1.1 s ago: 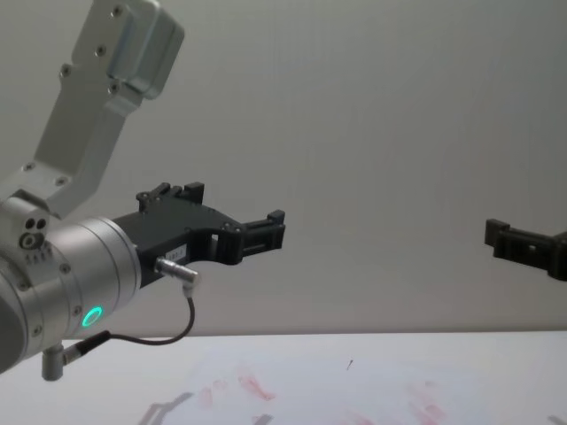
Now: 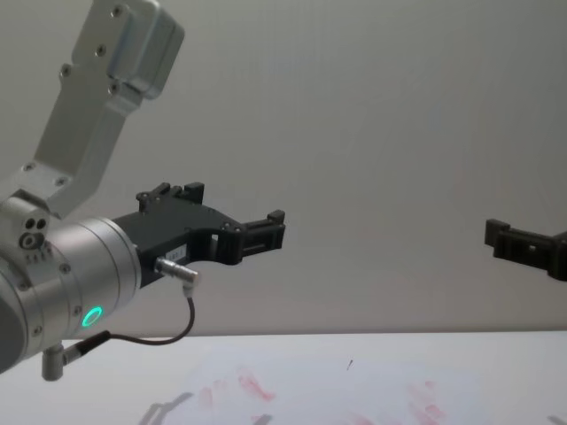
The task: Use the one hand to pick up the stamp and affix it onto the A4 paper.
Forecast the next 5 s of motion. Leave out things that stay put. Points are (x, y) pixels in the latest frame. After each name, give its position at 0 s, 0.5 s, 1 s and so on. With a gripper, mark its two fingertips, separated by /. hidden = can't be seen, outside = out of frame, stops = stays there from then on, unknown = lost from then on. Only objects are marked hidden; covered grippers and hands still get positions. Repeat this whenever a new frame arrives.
wooden block stamp: hidden hidden hidden hidden hidden hidden hidden (565, 423) (490, 373) (438, 404) (421, 422)
right gripper: (492, 232)/(565, 209) (541, 267)/(565, 246) outside outside outside outside outside outside (487, 383)/(520, 373) (436, 414)/(466, 402) (418, 423)/(448, 421)

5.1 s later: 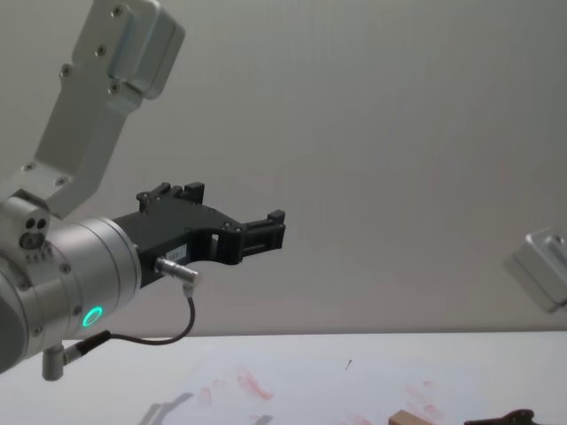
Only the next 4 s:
wooden block stamp: (419, 423) (420, 423) (428, 342) (543, 316) hidden hidden hidden hidden hidden
right gripper: (416, 423)/(447, 423) (417, 423)/(447, 423) (426, 349)/(458, 342) (541, 323)/(565, 315) outside outside outside outside outside

